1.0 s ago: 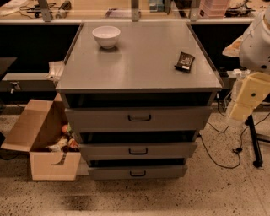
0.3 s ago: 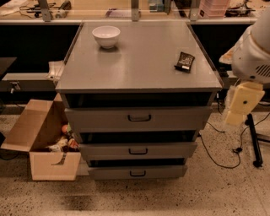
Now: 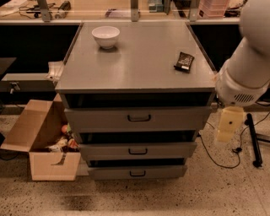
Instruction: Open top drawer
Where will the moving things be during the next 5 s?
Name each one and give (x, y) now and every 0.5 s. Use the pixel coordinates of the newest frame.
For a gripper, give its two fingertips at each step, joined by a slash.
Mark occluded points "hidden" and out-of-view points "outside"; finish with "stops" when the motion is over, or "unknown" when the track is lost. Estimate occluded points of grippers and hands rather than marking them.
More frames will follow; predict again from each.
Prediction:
grey drawer with black handle: (138, 113) (138, 113) (138, 113) (138, 113) (138, 113) (138, 113) (139, 115) (139, 118) stops
robot gripper with yellow fingers: (213, 79)/(221, 144) (192, 102)/(204, 158) (182, 107)/(193, 159) (180, 104)/(191, 153) (177, 103)/(187, 146) (175, 103)/(182, 142) (175, 111)/(179, 135) (176, 119)/(177, 131) (176, 122)/(178, 133) (176, 122)/(178, 133) (176, 117)/(180, 136)

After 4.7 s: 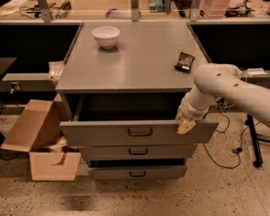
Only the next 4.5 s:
grey drawer with black handle: (139, 120) (139, 120) (139, 119) (139, 119) (139, 120) (140, 123) (140, 130) (141, 133) (141, 136) (141, 137)
robot gripper with yellow fingers: (176, 122)/(178, 133) (175, 115)/(180, 138) (175, 107)/(183, 142) (175, 104)/(186, 146) (178, 113)/(189, 151) (181, 126)/(189, 150) (184, 137)/(190, 152) (186, 144)/(191, 159) (185, 140)/(199, 172) (184, 134)/(206, 183)

